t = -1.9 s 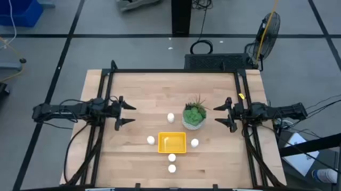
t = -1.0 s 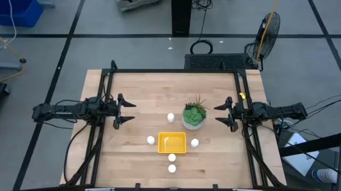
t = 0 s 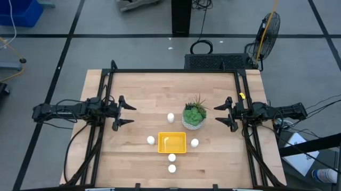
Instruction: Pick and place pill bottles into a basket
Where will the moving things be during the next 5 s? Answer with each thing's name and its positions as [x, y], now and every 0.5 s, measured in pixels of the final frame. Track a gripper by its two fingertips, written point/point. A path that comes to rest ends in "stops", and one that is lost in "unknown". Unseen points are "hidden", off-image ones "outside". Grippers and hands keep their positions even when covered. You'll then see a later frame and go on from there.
robot's left gripper: [137, 110]/[134, 121] [137, 109]/[135, 121] [137, 111]/[134, 123] [134, 103]/[132, 114] [136, 102]/[135, 113] stops
robot's right gripper: [215, 119]/[213, 110] [215, 119]/[213, 110] [215, 119]/[214, 110] [218, 114]/[216, 104] [201, 130]/[196, 120] [208, 154]/[199, 145] [206, 150]/[200, 139] [201, 159]/[196, 148] [200, 146]/[198, 135] [198, 144]/[196, 134] [195, 145]/[193, 135]

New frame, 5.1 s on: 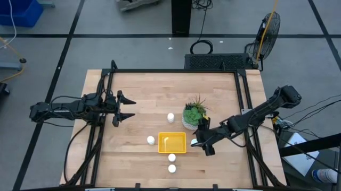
white pill bottle: [194, 143] [194, 143] [194, 143] [194, 144] [194, 144] [194, 144] [194, 144] [194, 144] [193, 145] [190, 144] [186, 142]
robot's right gripper: [195, 145]/[193, 135] [194, 146]/[193, 136] [195, 147]/[193, 137] [195, 148]/[193, 138] [194, 148]/[193, 138] [195, 148]/[193, 138] [195, 147]/[193, 139] [194, 146]/[193, 140] [194, 146]/[193, 141] [190, 145]/[189, 139] [186, 141]/[185, 135]

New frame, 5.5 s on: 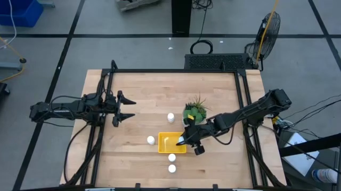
robot's right gripper: [183, 142]/[181, 136] [180, 142]/[179, 137] [179, 142]/[178, 137] [179, 139]/[178, 134] [180, 140]/[179, 134] [181, 141]/[179, 134] [180, 141]/[178, 135] [181, 142]/[178, 135] [182, 141]/[179, 134] [188, 152]/[187, 144] [184, 165]/[183, 157]

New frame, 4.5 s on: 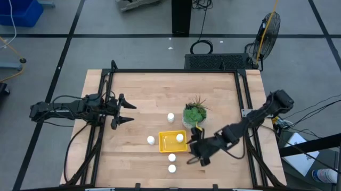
robot's right gripper: [188, 152]/[187, 144] [184, 165]/[183, 157] [178, 171]/[178, 163] [176, 170]/[177, 162] [175, 170]/[175, 162] [179, 185]/[177, 176] [177, 180]/[175, 172] [178, 179]/[176, 171] [178, 181]/[176, 172] [177, 180]/[174, 169] [174, 179]/[171, 169]

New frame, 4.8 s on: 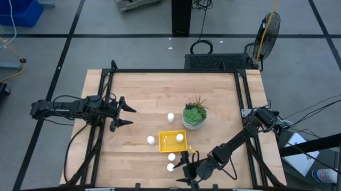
robot's right gripper: [175, 180]/[173, 168] [175, 180]/[174, 170] [174, 177]/[174, 169] [174, 174]/[174, 166] [173, 171]/[173, 163] [172, 170]/[172, 163] stops

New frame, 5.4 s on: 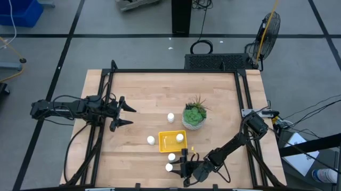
white pill bottle: [169, 167] [169, 167] [165, 162] [145, 168] [135, 175] [135, 178] [135, 174] [135, 173] [135, 177] stops
robot's left gripper: [137, 112]/[134, 123] [137, 112]/[134, 123] [137, 113]/[133, 123] [137, 113]/[133, 124] [139, 118]/[135, 128] [140, 120]/[136, 131] [140, 121]/[136, 131] stops
robot's right gripper: [170, 170]/[170, 164] [169, 170]/[169, 165] [173, 162]/[173, 158] [174, 160]/[174, 157] [173, 164]/[173, 154] [172, 169]/[171, 160] [170, 165]/[169, 155] [172, 162]/[171, 153] stops

